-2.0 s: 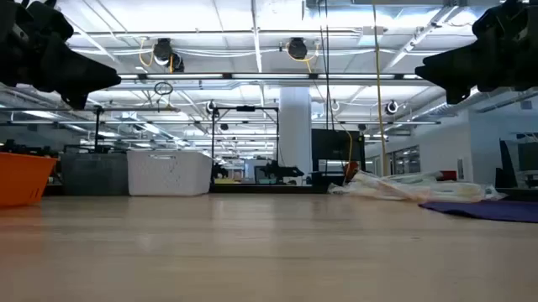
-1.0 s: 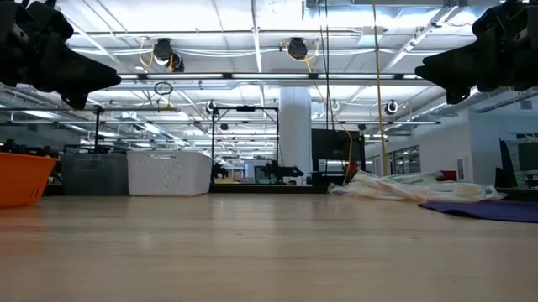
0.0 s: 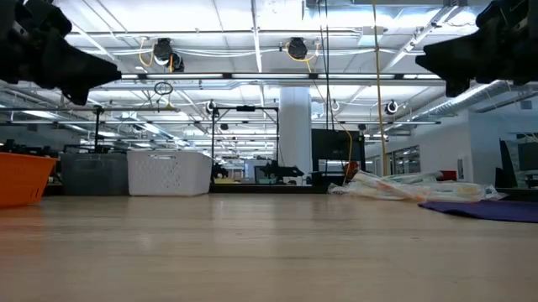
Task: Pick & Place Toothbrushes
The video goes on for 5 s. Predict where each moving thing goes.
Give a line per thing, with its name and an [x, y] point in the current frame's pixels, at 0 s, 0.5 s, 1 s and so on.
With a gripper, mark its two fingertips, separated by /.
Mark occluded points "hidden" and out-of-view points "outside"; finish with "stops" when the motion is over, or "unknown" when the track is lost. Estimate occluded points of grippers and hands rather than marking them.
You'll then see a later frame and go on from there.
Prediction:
green wrapped toothbrush: [403, 178] [403, 178] [403, 178] [403, 178] [403, 178] [403, 178] [401, 178] [388, 164] [377, 143] [371, 132] [359, 117]
pale wrapped toothbrush: [405, 180] [405, 180] [405, 180] [405, 180] [405, 180] [405, 180] [405, 180] [399, 171] [386, 157] [368, 172] [352, 187]
robot's left gripper: [120, 70]/[115, 64] [125, 57]/[122, 51] [126, 52]/[125, 46] [126, 52]/[125, 46] [126, 51]/[125, 45] [126, 51]/[125, 45] [126, 52]/[126, 46] [126, 52]/[125, 45] [126, 37]/[125, 29] [135, 42]/[134, 35] [141, 39]/[140, 31]
robot's right gripper: [425, 56]/[418, 64] [418, 60]/[414, 69] [394, 110]/[398, 112] [400, 152]/[405, 151] [407, 168]/[412, 167] [403, 174]/[413, 171] [401, 180]/[408, 178] [401, 169]/[401, 169] [390, 134]/[391, 134] [382, 131]/[384, 132] [378, 128]/[378, 128]

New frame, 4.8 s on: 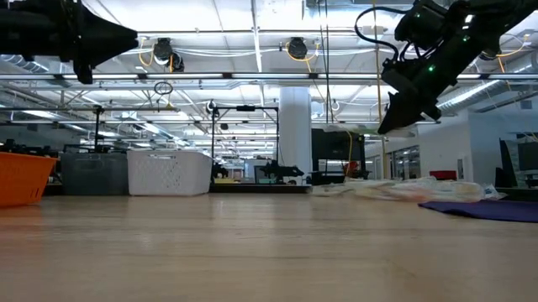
green wrapped toothbrush: [368, 130] [345, 98] [313, 39] [312, 31] [311, 23] [309, 21] [306, 30] [270, 42] [203, 62] [166, 96] [171, 138]
robot's left gripper: [138, 40]/[137, 32] [154, 39]/[153, 31] [186, 29]/[185, 21] [246, 15]/[247, 7] outside outside outside [261, 17]/[261, 17] [182, 44]/[183, 44] [172, 88]/[172, 88] [175, 131]/[175, 131]
robot's right gripper: [382, 131]/[382, 131] [353, 98]/[354, 99] [323, 48]/[324, 49] [312, 34]/[312, 35] [316, 24]/[316, 26] [316, 25]/[316, 27] [317, 29]/[317, 34] [321, 53]/[323, 64] stops

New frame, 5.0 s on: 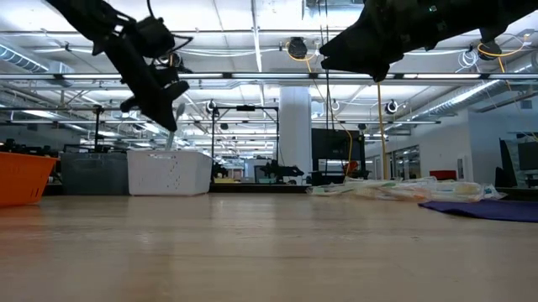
green wrapped toothbrush: [171, 138] [168, 151] [166, 157] hidden hidden hidden hidden hidden hidden hidden hidden
robot's left gripper: [175, 131]/[175, 131] [170, 142]/[170, 142] [166, 143]/[171, 142] [183, 135]/[192, 130] [214, 118]/[219, 110] [226, 101]/[230, 93] [234, 83]/[236, 72] [236, 78]/[238, 66] stops
robot's right gripper: [322, 54]/[323, 65] [321, 54]/[323, 65] [322, 54]/[323, 65] [327, 69]/[329, 80] [326, 84]/[330, 92] [341, 124]/[348, 127] [407, 159]/[415, 157] [443, 176]/[451, 175] [461, 200]/[468, 199] stops

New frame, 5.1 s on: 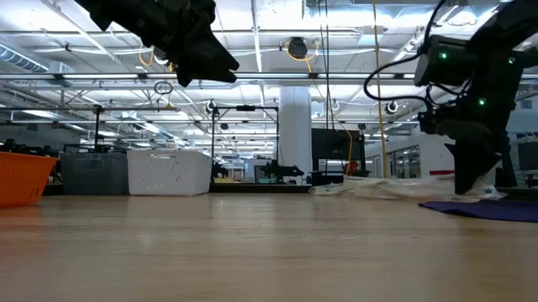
pale wrapped toothbrush: [351, 186] [343, 191] [341, 192] stops
orange wrapped toothbrush: [434, 183] [394, 147] [368, 97] [343, 48] [321, 11] [318, 16] [319, 18] [262, 19] [205, 21] [148, 23] [82, 52]
robot's left gripper: [236, 79]/[238, 68] [236, 80]/[238, 69] [244, 65]/[247, 52] [261, 8]/outside outside outside outside outside [276, 3]/[276, 2] [177, 11]/[177, 10] [104, 57]/[104, 57]
robot's right gripper: [459, 190]/[462, 190] [427, 154]/[429, 155] [369, 109]/[371, 112] [335, 31]/[335, 35] [322, 28]/[322, 32] [319, 37]/[319, 41] [320, 38]/[320, 42] [320, 38]/[321, 44] [322, 41]/[323, 47] [325, 48]/[325, 54] [325, 50]/[326, 55]

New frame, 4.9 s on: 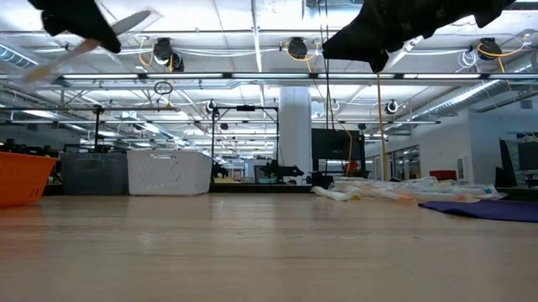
orange wrapped toothbrush: [91, 44] [48, 80] [30, 107] [28, 115] [26, 128] [28, 143] [43, 153] stops
robot's left gripper: [116, 50]/[116, 50] [48, 95]/[47, 95] [23, 132]/[22, 132] [19, 133]/[19, 134] [19, 133]/[18, 134] [20, 133]/[18, 134] [35, 127]/[34, 129] [103, 69]/[104, 63] [150, 39]/[150, 30] [179, 67]/[181, 60] [191, 72]/[193, 66]
robot's right gripper: [325, 49]/[326, 55] [325, 50]/[326, 55] [326, 52]/[327, 57] [328, 59]/[328, 64] [328, 59]/[328, 64] [329, 60]/[329, 65] [332, 71]/[333, 76] [342, 109]/[343, 112] [389, 155]/[392, 155] [439, 172]/[442, 170] [440, 177]/[444, 174]

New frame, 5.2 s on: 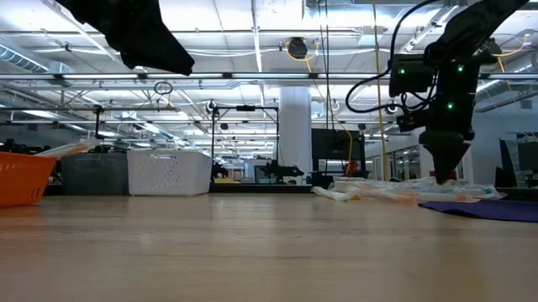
blue wrapped toothbrush: [429, 187] [430, 190] [426, 185] [396, 146] [335, 49] [320, 21] [312, 31] [308, 35] [295, 36] [262, 38] [229, 40]
robot's left gripper: [192, 72]/[194, 65] [192, 72]/[194, 65] [192, 71]/[194, 65] [198, 61]/[200, 53] [216, 23]/[218, 11] [247, 1]/outside [273, 11]/outside [286, 8]/outside [316, 7]/outside [317, 9]/[317, 8] [259, 29]/[259, 29]
robot's right gripper: [443, 182]/[446, 179] [446, 198]/[448, 193] [439, 184]/[439, 184] [400, 145]/[400, 145] [340, 57]/[340, 58] [317, 17]/[317, 18] [308, 29]/[308, 29] [305, 26]/[305, 27] [306, 30]/[306, 31] [308, 37]/[307, 43] [310, 38]/[308, 51]

